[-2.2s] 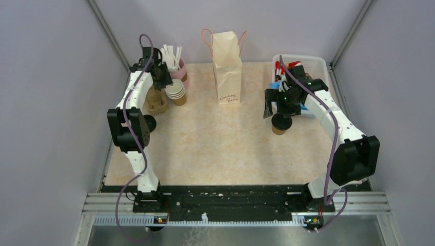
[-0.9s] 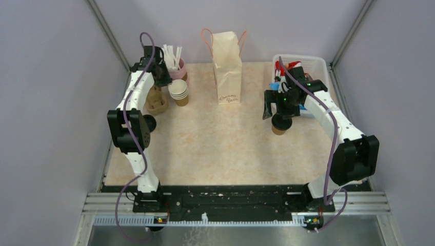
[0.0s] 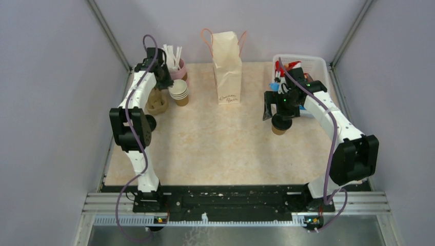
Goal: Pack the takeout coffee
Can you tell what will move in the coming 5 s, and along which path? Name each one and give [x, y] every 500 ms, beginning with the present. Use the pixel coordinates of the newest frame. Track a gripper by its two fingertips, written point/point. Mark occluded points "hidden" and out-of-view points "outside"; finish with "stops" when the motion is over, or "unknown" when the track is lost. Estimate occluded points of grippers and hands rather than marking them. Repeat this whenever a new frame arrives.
brown paper cup: [179, 90] [179, 89] [179, 85] [178, 81] [183, 84] [228, 144] [228, 147] stops
robot's left gripper: [167, 88]/[171, 86] [169, 89]/[169, 89] [168, 86]/[168, 86] [164, 86]/[164, 86] [173, 82]/[173, 82] [218, 140]/[218, 140] [215, 141]/[219, 142] [146, 117]/[153, 113] [149, 118]/[154, 116] stops
robot's right gripper: [264, 119]/[283, 119] [264, 119]/[283, 119] [264, 119]/[283, 119] [264, 120]/[283, 120] [260, 121]/[278, 120] [265, 133]/[284, 131] [266, 134]/[285, 132] [264, 135]/[282, 133] [260, 137]/[278, 134] stops

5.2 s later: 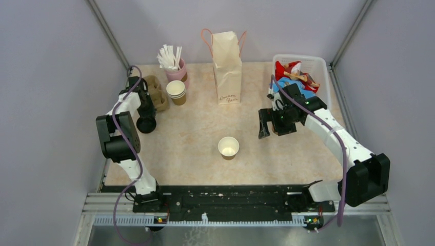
black plastic lid: [146, 124] [145, 123] [145, 122] [146, 122] [156, 112] [186, 109] [251, 139] [275, 152] stops
robot's left gripper: [152, 118]/[154, 117] [153, 117]/[153, 117] [154, 117]/[154, 117] [153, 117]/[153, 117] [148, 112]/[148, 112] [190, 97]/[190, 97] [218, 101]/[218, 101] [238, 129]/[249, 129] [233, 122]/[248, 125] [220, 123]/[236, 125] [217, 123]/[233, 125]
robot's right gripper: [260, 137]/[278, 135] [260, 137]/[278, 135] [260, 137]/[278, 135] [260, 137]/[278, 135] [259, 138]/[277, 135] [243, 129]/[257, 130] [233, 109]/[238, 121] [270, 121]/[289, 127] [271, 153]/[292, 154] [268, 152]/[288, 153] [266, 150]/[285, 152]

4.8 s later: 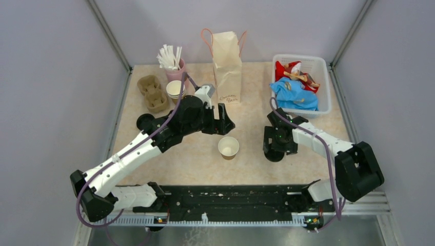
black plastic lid: [275, 152] [275, 152] [275, 152] [275, 153] [246, 136] [232, 143] [229, 147] stops
robot's left gripper: [218, 123]/[234, 125] [216, 123]/[232, 125] [216, 123]/[232, 125] [215, 122]/[231, 124] [196, 126]/[213, 124] [183, 131]/[200, 127] [180, 133]/[198, 129] [180, 133]/[198, 129] [201, 140]/[216, 136] [216, 149]/[224, 145] [218, 146]/[223, 143]
robot's right gripper: [267, 151]/[286, 153] [266, 150]/[284, 152] [266, 150]/[285, 152] [267, 151]/[285, 152] [241, 134]/[259, 132] [222, 147]/[239, 141] [220, 148]/[237, 141] [221, 148]/[238, 141] [226, 139]/[245, 135] [237, 140]/[246, 143] [236, 148]/[241, 151]

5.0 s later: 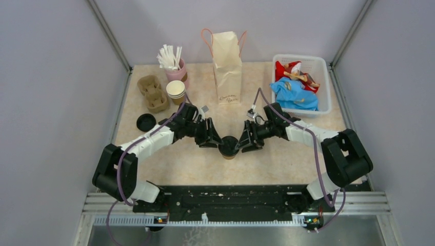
robot's left gripper: [218, 146]/[223, 143] [219, 147]/[222, 145] [213, 147]/[223, 143] [216, 145]/[219, 144] [217, 147]/[219, 145] [218, 147]/[219, 146] [217, 147]/[219, 146] [209, 143]/[217, 141] [221, 139]/[228, 137] [222, 142]/[224, 141] [217, 150]/[222, 148]

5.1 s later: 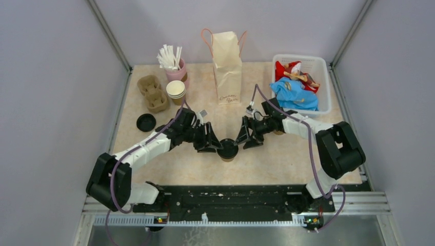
brown paper cup: [228, 150] [227, 150] [226, 151] [226, 149] [224, 147] [221, 147] [213, 150] [209, 153] [210, 155] [217, 150] [217, 142]
black plastic lid: [228, 148] [227, 148] [226, 149] [227, 149] [229, 149] [228, 151] [214, 158] [210, 161] [211, 163] [221, 155] [222, 145]
robot's left gripper: [216, 150]/[223, 147] [217, 146]/[222, 144] [216, 148]/[220, 146] [214, 147]/[220, 143] [208, 145]/[218, 141] [211, 138]/[222, 135] [210, 139]/[220, 137] [201, 144]/[216, 142] [203, 152]/[214, 148] [214, 149]/[219, 139] [216, 145]/[217, 132]
robot's right gripper: [235, 144]/[243, 148] [234, 152]/[241, 156] [235, 152]/[240, 155] [232, 157]/[239, 160] [229, 145]/[240, 149] [232, 149]/[246, 152] [229, 149]/[241, 153] [228, 153]/[241, 155] [230, 154]/[244, 155] [215, 150]/[232, 140] [217, 145]/[236, 134]

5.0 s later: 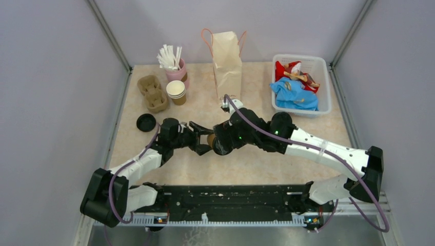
brown paper cup: [217, 142] [215, 139] [215, 138] [215, 137] [214, 137] [214, 137] [215, 137] [260, 143] [284, 145] stops
black plastic lid: [222, 145] [221, 141] [221, 139] [220, 139] hidden hidden hidden [281, 147] [285, 146] [286, 143] [285, 141]
robot's left gripper: [216, 145]/[217, 132] [216, 142]/[217, 129] [216, 142]/[216, 128] [216, 141]/[216, 127] [215, 141]/[215, 128] [215, 141]/[215, 128] [214, 143]/[215, 127] [209, 151]/[212, 134] [211, 147]/[216, 130] [211, 144]/[218, 128] [208, 139]/[216, 124]
robot's right gripper: [217, 145]/[236, 134] [216, 145]/[234, 135] [217, 145]/[233, 136] [216, 145]/[232, 135] [215, 145]/[232, 135] [216, 144]/[231, 135] [217, 144]/[232, 135] [261, 142]/[278, 139] [281, 146]/[298, 146] [278, 142]/[296, 142] [276, 138]/[297, 139]

